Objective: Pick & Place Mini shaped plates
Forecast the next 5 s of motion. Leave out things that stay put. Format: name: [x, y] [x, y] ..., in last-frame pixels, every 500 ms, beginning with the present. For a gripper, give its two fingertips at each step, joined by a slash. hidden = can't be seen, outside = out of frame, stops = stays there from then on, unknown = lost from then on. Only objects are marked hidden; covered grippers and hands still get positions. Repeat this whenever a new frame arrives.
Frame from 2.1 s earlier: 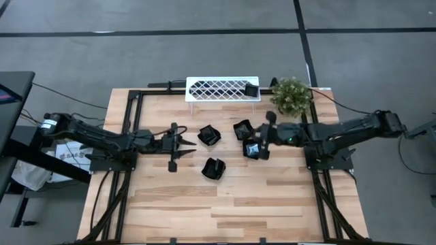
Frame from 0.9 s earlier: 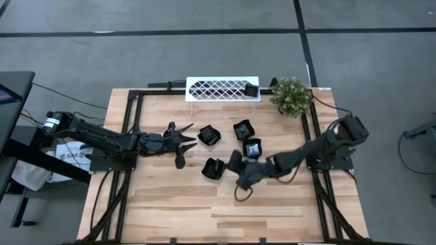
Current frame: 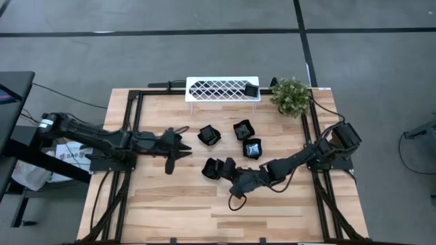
small black square plate: [219, 166] [219, 166] [219, 166] [219, 166] [219, 166] [219, 166] [219, 166] [219, 166] [217, 166] [217, 159] [229, 134]
robot's right gripper: [219, 173]/[218, 171] [219, 174]/[218, 172] [226, 175]/[224, 174] [224, 174]/[222, 173] [224, 173]/[221, 171] [225, 171]/[221, 168] [224, 166]/[221, 164] [225, 167]/[222, 165] [224, 166]/[224, 166] [224, 163]/[224, 163] [227, 156]/[227, 156]

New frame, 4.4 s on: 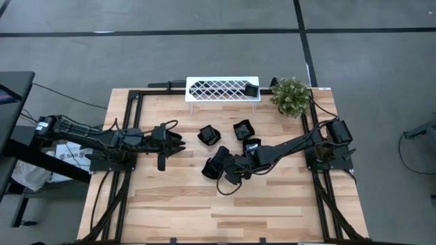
small black square plate: [215, 163] [227, 139] [239, 115] [259, 83] [249, 88] stops
robot's right gripper: [223, 164]/[223, 164] [225, 159]/[225, 159] [238, 129]/[238, 129] [261, 91]/[261, 91] [252, 95]/[252, 95] [253, 96]/[253, 96] [255, 94]/[255, 94] [255, 94]/[255, 94] [255, 96]/[256, 93] [255, 94]/[256, 91] [245, 114]/[246, 111]

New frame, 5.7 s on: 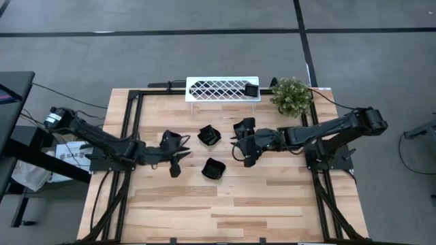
robot's left gripper: [190, 150]/[190, 153] [184, 158]/[184, 161] [178, 161]/[178, 166] [177, 151]/[177, 155] [176, 147]/[177, 152] [176, 147]/[176, 151] [175, 147]/[177, 151] [173, 147]/[175, 151] [173, 146]/[175, 151] [174, 149]/[174, 149] [174, 147]/[174, 147]

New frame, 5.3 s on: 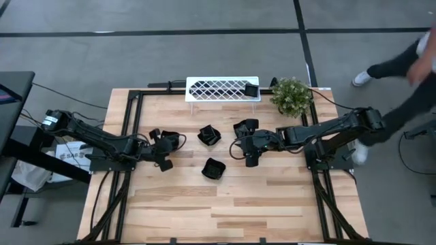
small black square plate: [171, 141] [180, 144] [189, 147] [195, 150] [199, 151] stops
robot's left gripper: [174, 146]/[174, 146] [178, 144]/[178, 145] [189, 152]/[189, 152] [195, 159]/[195, 159] [199, 157]/[199, 157] stops
robot's right gripper: [235, 145]/[235, 141] [235, 145]/[235, 141] [227, 133]/[228, 129] [214, 141]/[214, 137] [212, 131]/[213, 128] [205, 141]/[206, 135] [199, 148]/[200, 142] [204, 149]/[204, 144] stops

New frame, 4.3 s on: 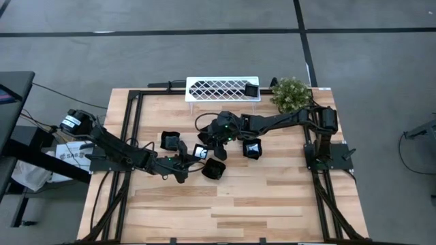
small black square plate: [200, 152] [201, 152] [201, 152] [202, 151] [206, 149] [218, 131] [238, 100] [246, 92] [253, 86] stops
robot's left gripper: [200, 159]/[200, 159] [200, 159]/[200, 159] [200, 158]/[200, 158] [200, 158]/[200, 158] [200, 155]/[200, 160] [196, 146]/[197, 151] [196, 139]/[198, 144] stops
robot's right gripper: [203, 150]/[203, 145] [203, 149]/[203, 146] [203, 147]/[203, 147] [203, 147]/[203, 147] [207, 144]/[207, 144] [219, 128]/[219, 128] [248, 93]/[248, 93] [264, 84]/[264, 84] [258, 86]/[258, 86] stops

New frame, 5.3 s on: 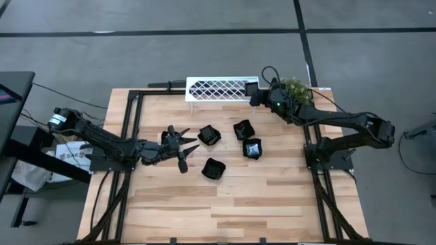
robot's left gripper: [197, 140]/[199, 145] [197, 140]/[199, 145] [197, 140]/[199, 145] [200, 150]/[200, 156] [202, 143]/[202, 148] [209, 131]/[211, 135] [206, 130]/[208, 133] [202, 129]/[204, 132] stops
robot's right gripper: [257, 90]/[257, 90] [257, 90]/[257, 90] [256, 89]/[259, 89] [251, 95]/[254, 92] [242, 136]/[243, 131] [243, 141]/[244, 136] stops

